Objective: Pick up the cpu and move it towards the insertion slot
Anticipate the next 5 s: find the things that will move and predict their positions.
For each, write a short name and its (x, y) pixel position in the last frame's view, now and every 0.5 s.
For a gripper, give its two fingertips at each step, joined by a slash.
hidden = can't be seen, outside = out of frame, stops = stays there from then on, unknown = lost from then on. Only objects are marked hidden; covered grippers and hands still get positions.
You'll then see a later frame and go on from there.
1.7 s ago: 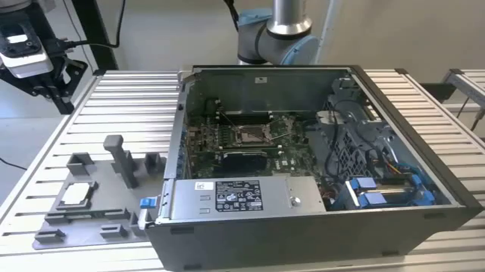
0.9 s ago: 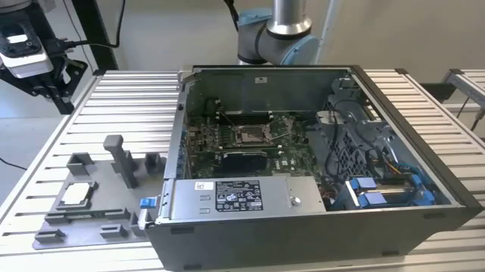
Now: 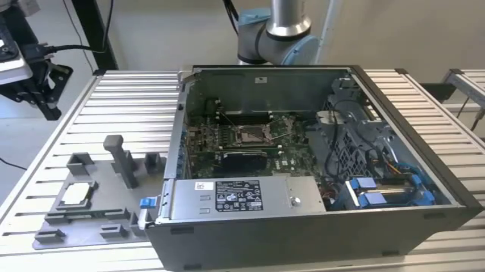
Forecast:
black two-finger gripper: (52, 119)/(55, 119) (48, 123)/(52, 123) (45, 125)/(49, 125) (44, 126)/(51, 125) (38, 125)/(55, 125) (25, 123)/(64, 122) (25, 124)/(64, 122) (26, 125)/(64, 124) (28, 128)/(65, 127) (30, 131)/(67, 130) (32, 134)/(68, 133)

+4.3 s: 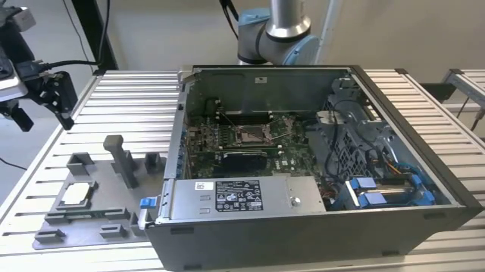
black two-finger gripper: (29, 130)/(66, 128) (31, 133)/(68, 132) (33, 136)/(69, 135) (35, 139)/(71, 138) (38, 142)/(73, 141) (40, 145)/(74, 144) (40, 150)/(75, 149) (40, 155)/(76, 153) (41, 159)/(77, 158) (43, 163)/(78, 162) (44, 167)/(79, 166)

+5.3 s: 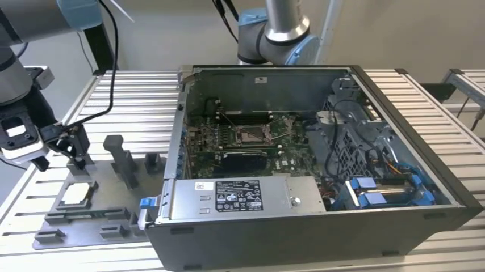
black two-finger gripper: (45, 170)/(80, 168) (45, 175)/(80, 174) (47, 180)/(81, 178) (48, 183)/(82, 181) (50, 185)/(83, 183) (52, 187)/(85, 186) (54, 189)/(87, 188) (56, 191)/(88, 190) (57, 193)/(89, 191) stops

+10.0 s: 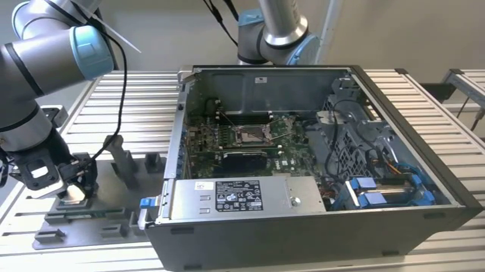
silver square CPU: (75, 193) (73, 191) (70, 188) (68, 186) (66, 184) (61, 178) (55, 170) (49, 162) (42, 154) (36, 147) (26, 135)
black two-finger gripper: (64, 198)/(86, 196) (61, 195)/(84, 194) (59, 193)/(82, 191) (56, 190)/(80, 189) (55, 188)/(79, 187) (49, 181)/(74, 180) (43, 174)/(69, 173) (36, 166)/(63, 165) (29, 158)/(57, 157) (23, 150)/(51, 149) (13, 138)/(42, 137)

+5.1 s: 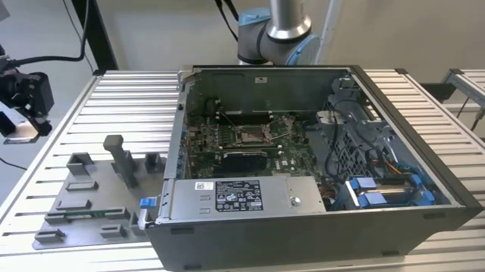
silver square CPU: (24, 133) (18, 125) (16, 120) (22, 120) (28, 119) (34, 119) (46, 118) (60, 118) (75, 117) (88, 117) (99, 116)
black two-finger gripper: (11, 135)/(40, 134) (4, 128)/(34, 127) (2, 123)/(33, 122) (8, 123)/(39, 122) (14, 122)/(45, 121) (20, 122)/(51, 121) (32, 121)/(63, 121) (45, 121)/(76, 120) (61, 120)/(90, 120) (74, 120)/(103, 119) (86, 120)/(114, 119)

